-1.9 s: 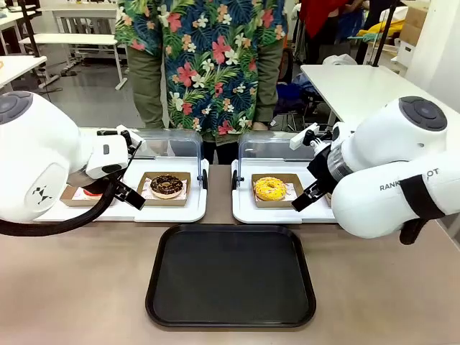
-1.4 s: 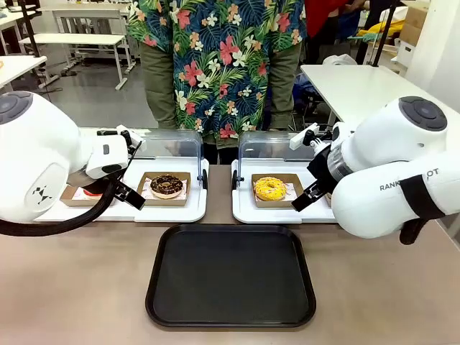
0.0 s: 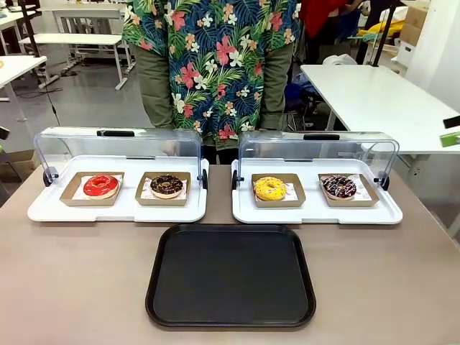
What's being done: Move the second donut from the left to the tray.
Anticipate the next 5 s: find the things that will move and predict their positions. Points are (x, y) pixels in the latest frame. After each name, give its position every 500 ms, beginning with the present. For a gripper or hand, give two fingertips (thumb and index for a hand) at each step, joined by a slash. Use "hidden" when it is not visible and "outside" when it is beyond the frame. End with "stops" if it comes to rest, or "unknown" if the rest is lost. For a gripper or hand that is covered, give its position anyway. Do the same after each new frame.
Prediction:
hand on the left: (176, 149)/(173, 157) (176, 149)/(173, 157) (176, 149)/(173, 157) (176, 149)/(173, 157) (176, 149)/(173, 157) (176, 149)/(173, 157) (176, 149)/(173, 157) (176, 149)/(173, 157) (177, 142)/(175, 152) (179, 128)/(179, 143) (181, 115)/(182, 134)
robot's left gripper: outside/(6, 135) outside outside stops
robot's right gripper: (448, 125)/(445, 141) outside outside outside stops

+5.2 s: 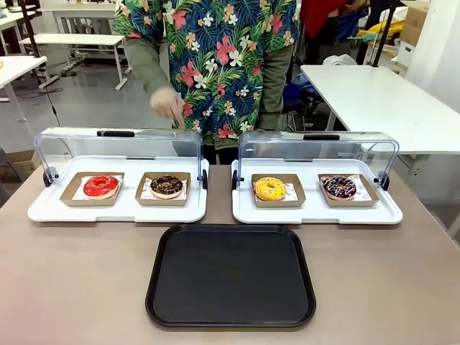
hand on the left: (182, 110)/(183, 130) (172, 113)/(171, 134) (169, 114)/(166, 135) (169, 113)/(166, 135) (169, 112)/(166, 135) (169, 112)/(166, 135) (168, 110)/(166, 135) stops
hand on the right: (259, 147)/(261, 156) (257, 147)/(259, 155) (246, 143)/(249, 152) (243, 141)/(246, 151) (255, 146)/(257, 155) (263, 149)/(265, 157) stops
robot's left gripper: outside outside outside outside outside (10, 132)/(23, 104) (95, 178)/(111, 149) (128, 202)/(141, 174) (127, 200)/(140, 171) (134, 204)/(145, 178) (132, 205)/(142, 180)

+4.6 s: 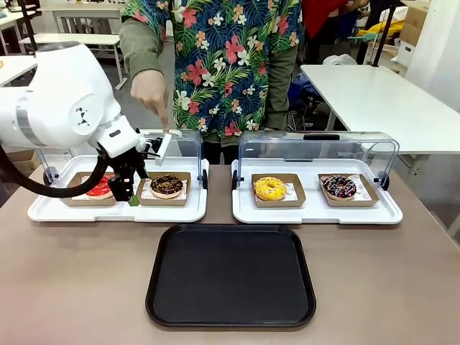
chocolate sprinkle donut in cardboard box: (165, 188) (165, 188) (165, 188) (165, 188) (165, 188) (164, 189) (164, 191) (165, 191) (162, 186) (164, 181) (175, 186)
hand on the left: (166, 109)/(166, 134) (165, 109)/(166, 134) (165, 109)/(166, 134) (165, 109)/(166, 134) (165, 109)/(166, 134) (168, 105)/(172, 128) (175, 130)/(176, 144) (178, 149)/(175, 157) stops
robot's left gripper: (135, 203)/(145, 178) (133, 206)/(143, 182) (137, 209)/(147, 185) (140, 212)/(149, 188) (144, 205)/(146, 202) (143, 208)/(146, 201) (144, 206)/(144, 205) (144, 206)/(144, 205) (140, 201)/(140, 200) (137, 188)/(137, 188) (151, 203)/(151, 202)

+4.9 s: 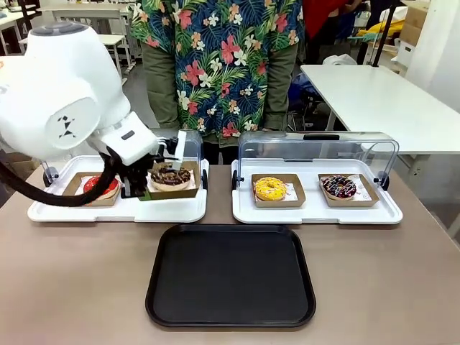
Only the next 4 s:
chocolate sprinkle donut in cardboard box: (170, 180) (196, 211) (234, 247) (237, 257) (235, 262) stops
robot's left gripper: (146, 196)/(146, 196) (174, 235)/(174, 235) (206, 267)/(206, 267) (213, 280)/(213, 279) (213, 287)/(213, 287) (213, 305)/(217, 275) (210, 291)/(214, 253) (205, 282)/(210, 242) (205, 283)/(210, 242)

